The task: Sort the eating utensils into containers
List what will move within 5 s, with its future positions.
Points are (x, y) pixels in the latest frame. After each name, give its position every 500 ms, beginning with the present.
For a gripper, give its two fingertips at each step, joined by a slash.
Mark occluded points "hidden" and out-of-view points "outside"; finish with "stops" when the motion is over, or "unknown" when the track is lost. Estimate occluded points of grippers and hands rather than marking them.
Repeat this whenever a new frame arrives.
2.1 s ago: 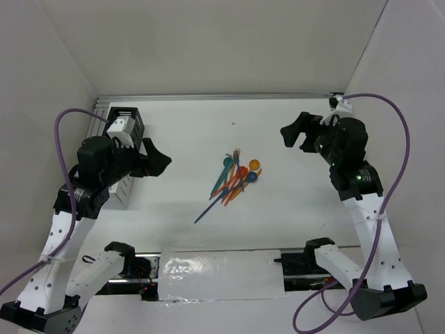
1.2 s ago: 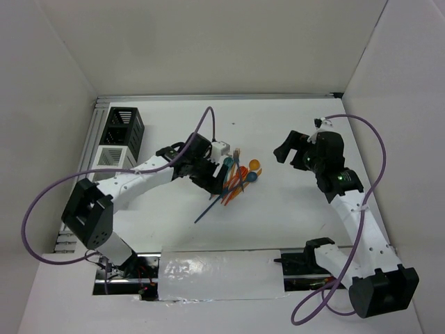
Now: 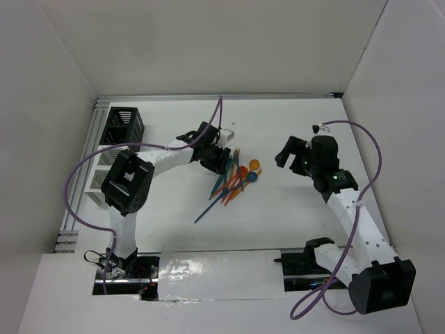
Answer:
teal fork: (221, 175) (221, 175) (222, 175) (221, 171) (209, 158) (181, 141) (136, 111) (116, 101) (116, 98) (122, 106) (128, 114)
teal knife: (221, 180) (221, 180) (221, 179) (219, 172) (207, 159) (179, 142) (135, 112) (116, 102) (116, 99) (121, 107) (128, 115)
robot's left gripper: (216, 169)/(224, 173) (217, 171)/(225, 175) (221, 174)/(225, 177) (224, 174)/(224, 174) (213, 156)/(213, 156) (190, 140)/(190, 140) (133, 108)/(133, 108) (117, 96)/(117, 96) (116, 91)/(116, 91) (119, 97)/(119, 97) (114, 97)/(123, 103)
robot's right gripper: (276, 157)/(298, 164) (278, 156)/(299, 164) (280, 159)/(301, 167) (280, 160)/(302, 168) (276, 162)/(297, 169) (265, 155)/(283, 160) (260, 141)/(279, 146) (257, 135)/(276, 141) (248, 130)/(268, 135) (245, 127)/(265, 132) (243, 120)/(263, 124)

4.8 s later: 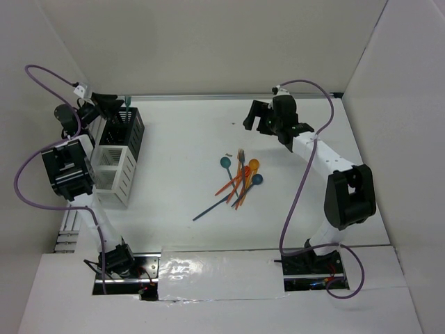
teal spoon: (230, 176) (230, 176) (230, 176) (230, 176) (230, 176) (230, 176) (229, 172) (226, 166) (184, 137) (130, 100) (110, 93)
dark blue spoon: (248, 189) (248, 189) (248, 189) (248, 189) (248, 189) (248, 189) (255, 192) (266, 197) stops
yellow-orange knife: (248, 186) (248, 186) (248, 186) (248, 186) (248, 186) (248, 186) (252, 187) (258, 188) stops
red-orange spoon: (238, 183) (238, 183) (238, 183) (238, 183) (238, 183) (238, 183) (242, 183) (246, 184) stops
red-orange fork: (231, 183) (231, 183) (231, 183) (231, 183) (231, 183) (231, 183) (233, 182) (236, 181) (239, 184) (242, 187) (243, 189)
red-orange knife: (243, 190) (243, 190) (243, 190) (243, 190) (243, 190) (243, 190) (247, 190) (254, 191) stops
robot's left gripper: (116, 96)/(123, 100) (104, 83)/(117, 91) (194, 98)/(206, 105) (214, 160)/(227, 157) (217, 157)/(227, 155) (217, 160)/(225, 158) (222, 159)/(225, 159) (221, 158)/(221, 158) (192, 106)/(192, 106) (105, 55)/(105, 55) (97, 73)/(97, 73)
robot's right gripper: (244, 123)/(264, 127) (244, 121)/(264, 124) (261, 133)/(282, 139) (281, 161)/(302, 169) (283, 166)/(304, 175) (280, 166)/(302, 174) (278, 165)/(301, 173) (280, 163)/(302, 171) (278, 161)/(300, 168) (269, 148)/(290, 156) (262, 128)/(283, 136)

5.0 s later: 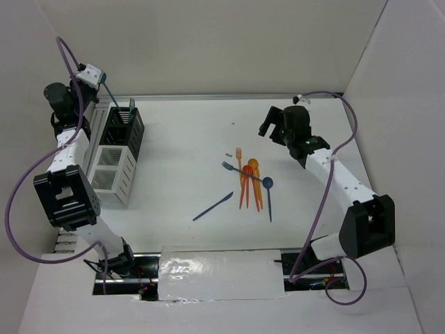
teal spoon: (111, 95) (115, 105) (121, 114) stops
dark blue fork: (241, 172) (241, 172) (241, 172) (241, 172) (241, 172) (241, 172) (241, 172) (241, 172) (242, 171) (242, 171) (234, 164)
robot's left gripper: (98, 74)/(98, 74) (106, 80)/(106, 80) (121, 95)/(121, 95) (118, 97)/(126, 104) (99, 49)/(124, 62) (164, 138)/(179, 145) (174, 176)/(189, 181) (180, 173)/(194, 178) (181, 172)/(195, 178) (181, 171)/(195, 178) (185, 167)/(199, 169)
robot's right gripper: (261, 128)/(283, 136) (260, 126)/(281, 134) (260, 127)/(281, 135) (259, 127)/(280, 135) (256, 132)/(278, 136) (233, 174)/(250, 161) (247, 176)/(261, 168) (238, 172)/(245, 165) (242, 173)/(248, 169) (242, 174)/(245, 172) (241, 169)/(241, 169)

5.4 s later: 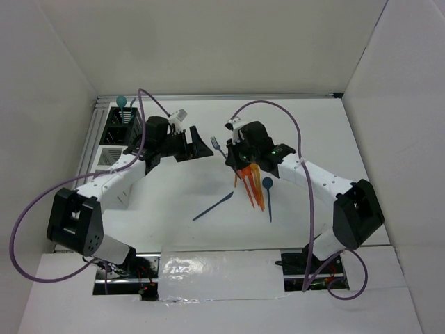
dark blue fork: (226, 157) (218, 157) (211, 157) (158, 121) (110, 104) (106, 117) (111, 126) (111, 128) hidden hidden (111, 129)
robot's left gripper: (199, 156)/(213, 153) (209, 154)/(217, 150) (214, 150)/(216, 149) (176, 115)/(177, 114) (105, 84)/(107, 84) (108, 104)/(110, 104) (110, 111)/(115, 111) (97, 103)/(114, 102) (134, 100)/(152, 108) (138, 116)/(156, 125) (144, 123)/(160, 132)
robot's right gripper: (227, 162)/(228, 162) (215, 167)/(215, 167) (211, 166)/(216, 164) (228, 125)/(250, 123) (246, 125)/(268, 126) (255, 127)/(279, 131) (258, 134)/(281, 140) (266, 158)/(288, 166) (267, 186)/(283, 192) (268, 195)/(278, 197) (268, 195)/(273, 196)

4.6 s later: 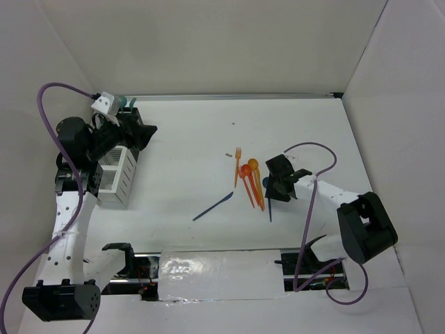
dark blue spoon: (268, 198) (269, 196) (256, 184) (241, 175) (234, 169) (197, 151) (124, 118) (99, 114) (101, 124) (106, 129) hidden
robot's left gripper: (138, 117)/(156, 126) (146, 125)/(163, 134) (187, 151)/(197, 158) (215, 142)/(226, 144) (228, 148)/(234, 150) (231, 147)/(232, 147) (121, 97)/(123, 97) (77, 101)/(80, 101) (85, 112)/(87, 112) (86, 122)/(104, 117) (98, 99)/(119, 97)
robot's right gripper: (269, 196)/(278, 198) (269, 193)/(270, 194) (256, 180)/(256, 180) (235, 165)/(235, 165) (232, 164)/(232, 164) (228, 165)/(240, 159) (246, 136)/(269, 135) (257, 133)/(280, 135) (256, 136)/(278, 138) (246, 145)/(268, 147) (235, 150)/(252, 150)

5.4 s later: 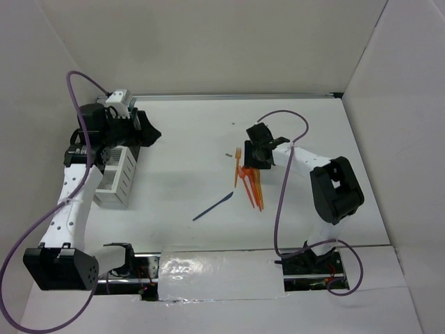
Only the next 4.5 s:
yellow-orange spoon: (257, 181) (257, 181) (258, 180) (259, 178) (251, 164) (243, 160) (235, 158) (188, 153) (134, 147) (103, 148)
robot's left gripper: (141, 131)/(160, 133) (150, 154)/(169, 158) (150, 160)/(168, 162) (166, 166)/(183, 169) (200, 169)/(215, 170) (225, 152)/(237, 153) (239, 152)/(241, 152) (201, 124)/(203, 124) (87, 103)/(89, 102) (97, 135)/(100, 134)
robot's right gripper: (247, 167)/(259, 167) (256, 181)/(265, 181) (256, 182)/(262, 182) (259, 179)/(259, 179) (251, 167)/(251, 167) (240, 167)/(240, 167) (232, 163)/(232, 163) (234, 132)/(253, 129) (259, 138)/(279, 143) (261, 149)/(282, 155)

